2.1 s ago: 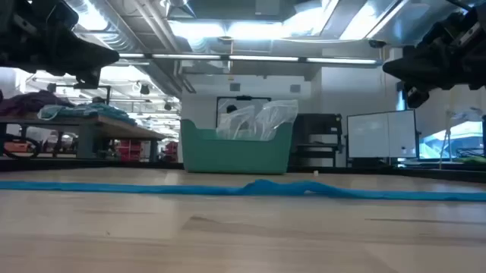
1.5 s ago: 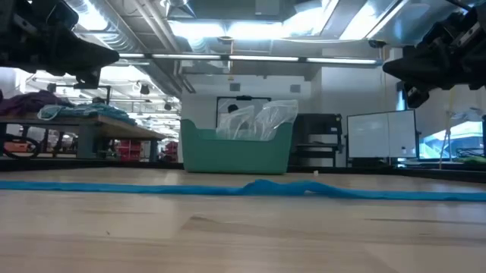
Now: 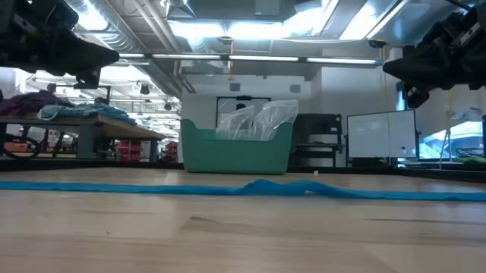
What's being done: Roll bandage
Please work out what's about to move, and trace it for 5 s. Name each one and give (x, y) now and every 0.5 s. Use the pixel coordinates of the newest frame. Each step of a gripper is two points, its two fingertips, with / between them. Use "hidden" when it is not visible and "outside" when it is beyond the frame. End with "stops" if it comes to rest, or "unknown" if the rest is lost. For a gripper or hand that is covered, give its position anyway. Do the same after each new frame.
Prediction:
robot's left gripper: (118, 61)/(118, 60) (120, 4)/(120, 4) outside outside outside outside outside outside outside outside outside

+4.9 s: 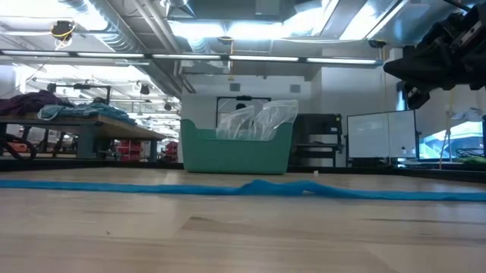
blue bandage: (241, 189) (209, 181) (177, 172) (209, 166) (246, 161) (276, 158) (298, 155) (288, 150) (277, 146) (273, 144) (273, 144)
robot's left gripper: outside outside outside outside (201, 34)/(201, 34) outside outside stops
robot's right gripper: (384, 73)/(383, 74) (385, 69)/(384, 70) (395, 29)/(394, 30) (377, 5)/(376, 6) outside outside outside outside outside/(259, 14) outside/(243, 2) outside/(244, 2)

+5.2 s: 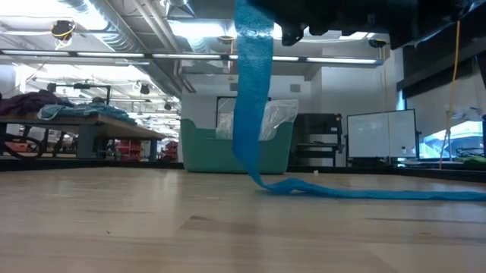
blue bandage: (273, 144) (289, 140) (304, 129) (356, 120) (373, 121) (309, 145) (292, 138) stops
robot's right gripper: outside/(246, 1) outside outside outside outside outside outside outside outside outside outside

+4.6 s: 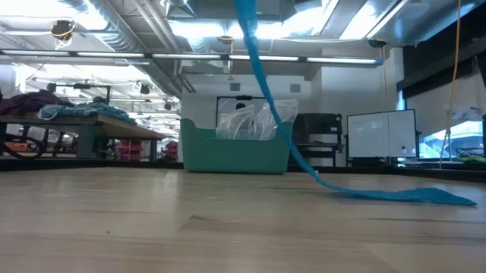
blue bandage: (292, 140) (292, 140) (299, 135) (315, 127) (335, 102) (331, 35) (307, 72) (295, 90) (289, 90) (282, 91) (279, 90)
robot's right gripper: outside outside outside outside outside outside outside outside outside outside (327, 25)/(316, 45)

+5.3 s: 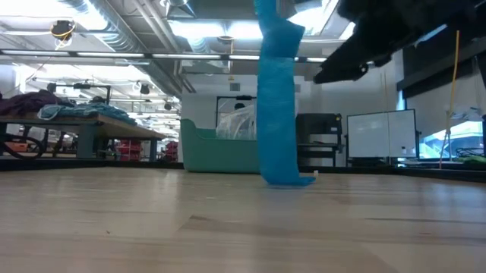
blue bandage: (278, 89) (275, 89) (311, 77) (354, 47) (359, 37) (339, 71) (283, 124) (268, 120) (265, 118) (276, 117) (297, 115)
robot's right gripper: (318, 71)/(312, 83) (278, 100)/(277, 104) (324, 77)/(323, 77) outside outside (361, 39)/(359, 43) outside/(355, 3) outside/(284, 10) (253, 6)/(251, 21) (255, 12)/(255, 13) outside

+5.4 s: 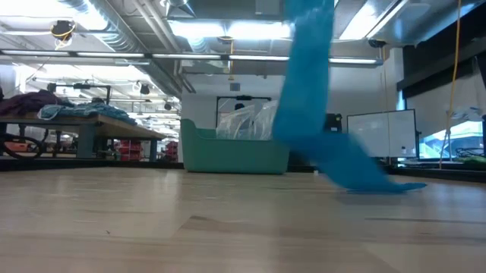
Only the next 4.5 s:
blue bandage: (313, 114) (303, 79) (269, 66) (252, 70) (247, 74) (240, 78) (256, 72) (272, 66) (285, 38) (297, 9)
robot's left gripper: outside outside outside outside (258, 1)/(258, 1) (252, 18)/(252, 18) outside outside outside (259, 7)/(259, 7)
robot's right gripper: outside outside outside outside outside/(275, 17) outside/(285, 15) (301, 15)/(293, 33) (266, 9)/(260, 31) outside outside

